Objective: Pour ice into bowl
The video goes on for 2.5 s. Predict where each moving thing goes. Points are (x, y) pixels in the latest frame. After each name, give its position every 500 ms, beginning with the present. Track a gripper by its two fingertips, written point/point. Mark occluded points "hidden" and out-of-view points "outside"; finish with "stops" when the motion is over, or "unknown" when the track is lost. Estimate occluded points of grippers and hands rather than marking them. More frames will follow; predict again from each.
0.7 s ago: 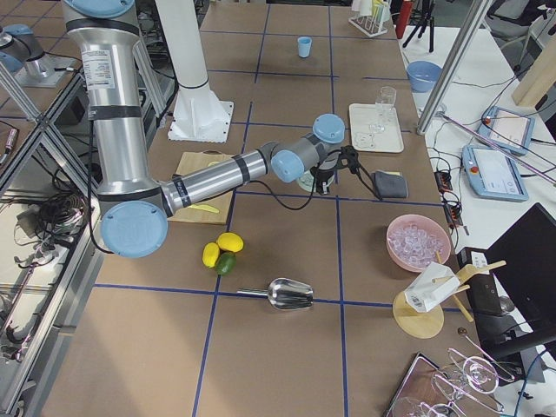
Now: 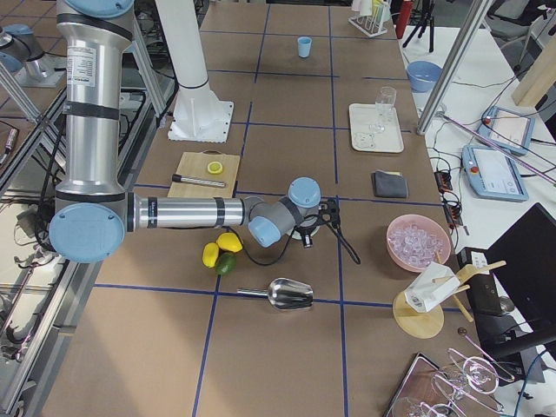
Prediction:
robot's right gripper: (305, 238)/(305, 239) (304, 236)/(304, 238) (310, 229)/(314, 249) (321, 245)/(328, 272) (293, 264)/(295, 294) (292, 260)/(294, 290)

